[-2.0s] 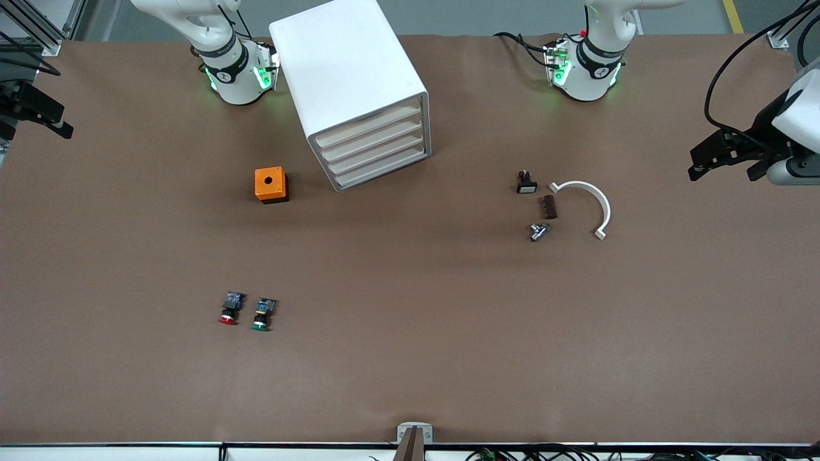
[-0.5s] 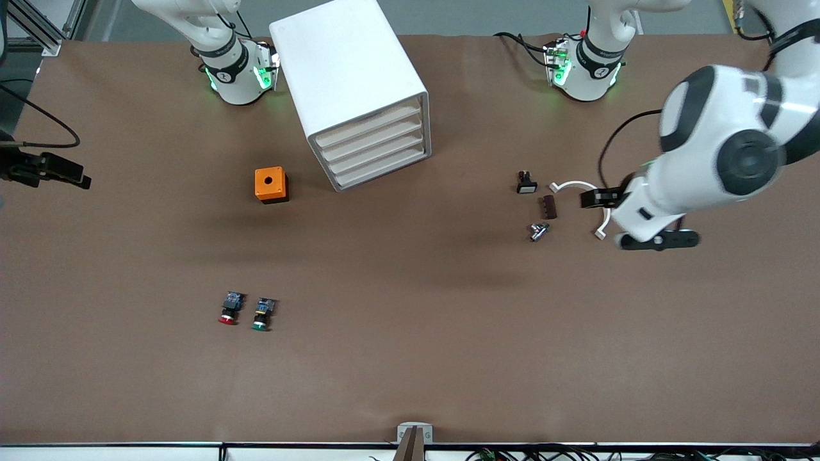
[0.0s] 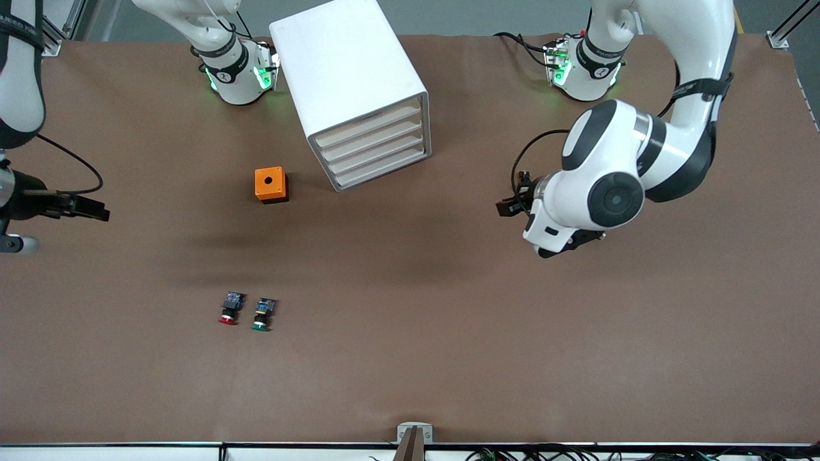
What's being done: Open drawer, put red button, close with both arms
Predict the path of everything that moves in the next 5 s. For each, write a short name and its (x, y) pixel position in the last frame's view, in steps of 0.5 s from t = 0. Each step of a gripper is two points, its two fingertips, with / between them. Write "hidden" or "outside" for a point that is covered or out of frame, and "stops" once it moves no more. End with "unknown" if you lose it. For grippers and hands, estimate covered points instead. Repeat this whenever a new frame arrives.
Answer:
red push button: (232, 307) (232, 307) (232, 307) (232, 307) (232, 307) (232, 307) (231, 308) (227, 306) (236, 288) (270, 251) (319, 214)
white drawer: (357, 110) (357, 110) (357, 110) (357, 110) (357, 110) (357, 110) (357, 110) (359, 115) (366, 129) (374, 146) (378, 154)
robot's left gripper: (506, 202)/(544, 186) (451, 192)/(475, 160) (425, 189)/(433, 156) (410, 175)/(413, 151) (406, 149)/(406, 133) (400, 132)/(398, 119) (395, 119)/(394, 114) (396, 120)/(396, 118) (406, 136)/(406, 135) (419, 161)/(419, 159) (419, 172)/(420, 161)
robot's right gripper: (60, 213)/(105, 216) (140, 261)/(178, 265) (176, 283)/(210, 290) (199, 295)/(231, 303) (209, 299)/(239, 307) (214, 299)/(240, 307) (219, 301)/(239, 307) (223, 304)/(236, 307) (216, 288)/(230, 294) (255, 247)/(267, 257) (332, 199)/(342, 211)

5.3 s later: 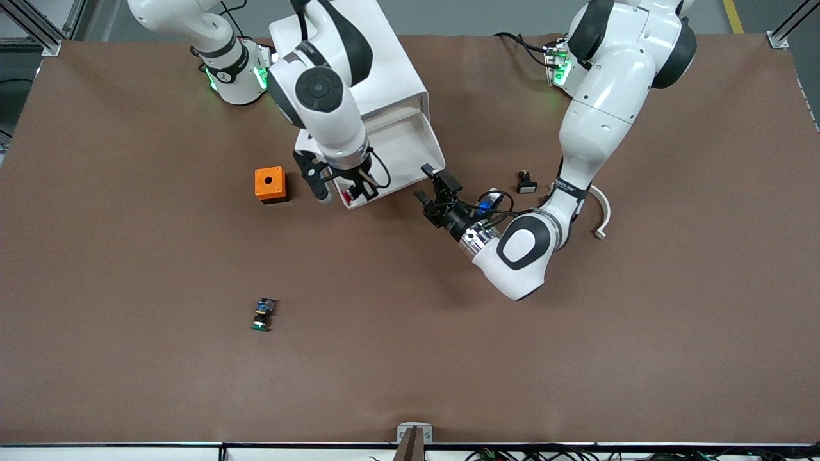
red push button: (356, 191) (385, 182) (389, 178) (390, 175) (391, 172) (391, 172) (391, 172) (391, 172) hidden hidden hidden
white drawer: (378, 154) (378, 154) (378, 154) (378, 154) (378, 154) (378, 154) (378, 154) (376, 149) (370, 138) (364, 126) (361, 119)
robot's left gripper: (416, 189)/(423, 166) (413, 206)/(435, 175) (428, 227)/(455, 201) (425, 248)/(457, 228) (420, 255)/(454, 240) (419, 243)/(452, 230) (412, 236)/(444, 220) (400, 221)/(433, 207) (384, 200)/(418, 189) (371, 179)/(404, 169) (361, 157)/(394, 148)
robot's right gripper: (361, 182)/(369, 195) (390, 174)/(396, 187) (395, 172)/(400, 185) (393, 166)/(398, 179) (384, 156)/(396, 186) (301, 169)/(332, 198) (177, 183)/(220, 196) (89, 188)/(138, 189) (57, 187)/(108, 186) (43, 187)/(96, 186) (31, 180)/(84, 182)

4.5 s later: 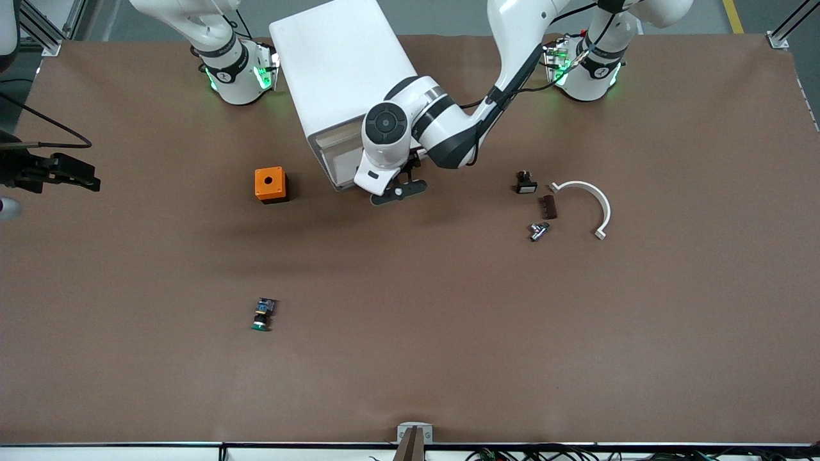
white drawer: (364, 125) (361, 118) (358, 111) stops
robot's left gripper: (371, 178)/(404, 168) (361, 157)/(393, 147) (360, 155)/(392, 144) (362, 164)/(394, 152) (401, 216)/(432, 197) (434, 243)/(463, 219) (487, 242)/(521, 223) (567, 231)/(609, 220) (613, 223)/(658, 217) (656, 190)/(703, 187) (663, 171)/(709, 168)
robot's right gripper: (43, 187)/(96, 186) (30, 179)/(83, 181) (11, 155)/(67, 158) (2, 143)/(58, 147) (9, 141)/(64, 144) (11, 137)/(66, 140) (16, 131)/(70, 132) stops

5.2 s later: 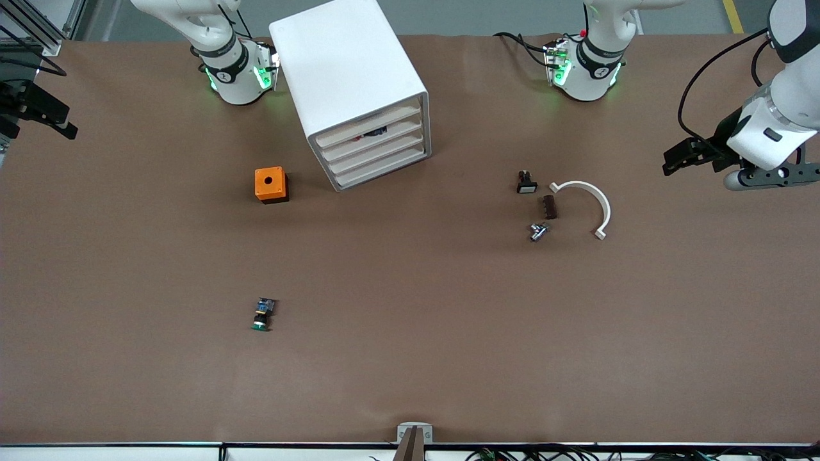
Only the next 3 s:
robot's left gripper: (667, 171)/(713, 167) (672, 169)/(718, 165) (683, 169)/(730, 164) (696, 175)/(745, 170) (708, 191)/(759, 185) (716, 193)/(768, 188) (725, 192)/(779, 188)

